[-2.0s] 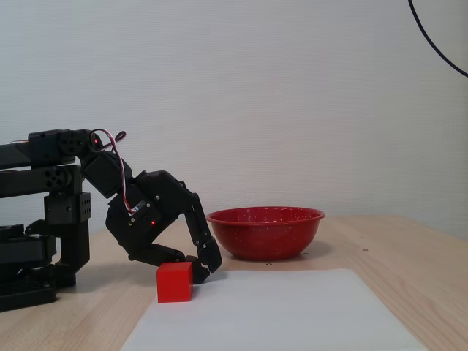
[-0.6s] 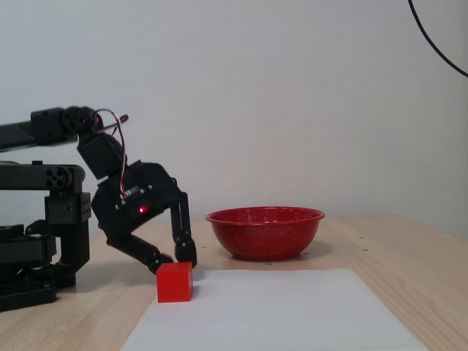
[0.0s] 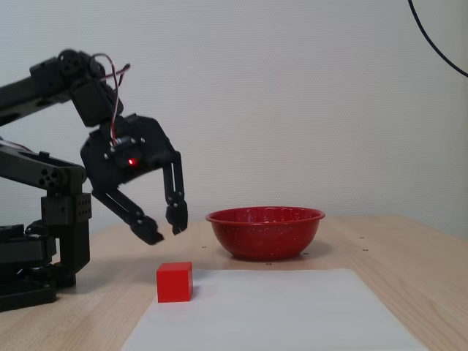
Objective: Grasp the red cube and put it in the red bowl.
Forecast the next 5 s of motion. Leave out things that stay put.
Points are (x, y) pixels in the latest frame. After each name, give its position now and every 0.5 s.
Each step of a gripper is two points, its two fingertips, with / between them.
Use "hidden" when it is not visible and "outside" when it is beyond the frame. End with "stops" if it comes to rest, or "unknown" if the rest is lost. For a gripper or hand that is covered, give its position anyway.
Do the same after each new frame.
red cube: (175, 282) (175, 282) (175, 282) (175, 282) (175, 282) (175, 282) (175, 282) (174, 269) (173, 255) (190, 233) (218, 204)
black gripper: (158, 242)/(178, 233) (126, 235)/(180, 224) (117, 243)/(188, 230) (123, 260)/(200, 247) (129, 278)/(210, 263) (134, 289)/(211, 273) (140, 294)/(214, 279) (146, 282)/(205, 270) (151, 270)/(196, 262) (173, 248)/(210, 240) (205, 220)/(238, 208)

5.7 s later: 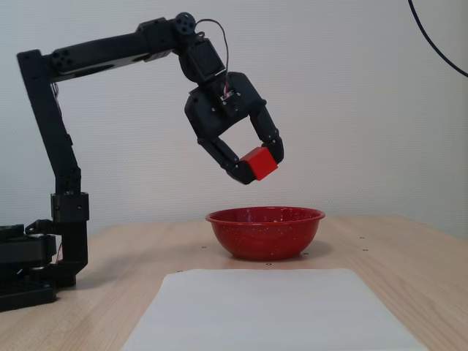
red cube: (258, 163) (269, 192) (280, 220) hidden hidden hidden hidden hidden hidden hidden hidden
black gripper: (251, 181)/(276, 163) (253, 196)/(278, 178) (255, 212)/(280, 193) (258, 202)/(276, 189) (262, 185)/(270, 180) (265, 166)/(273, 160) (266, 164)/(275, 155) (263, 180)/(270, 169) (259, 212)/(264, 201) (246, 239)/(251, 228) (227, 256)/(234, 246)

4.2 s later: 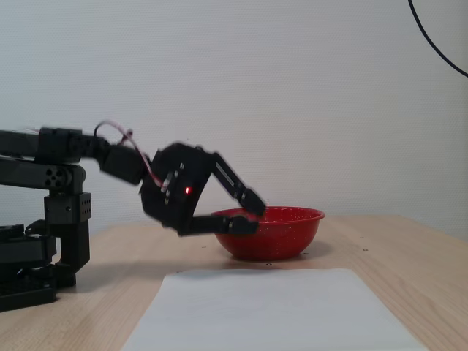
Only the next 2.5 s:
black gripper: (257, 229)/(262, 216) (239, 246)/(244, 235) (220, 265)/(227, 257) (208, 279)/(216, 272) stops

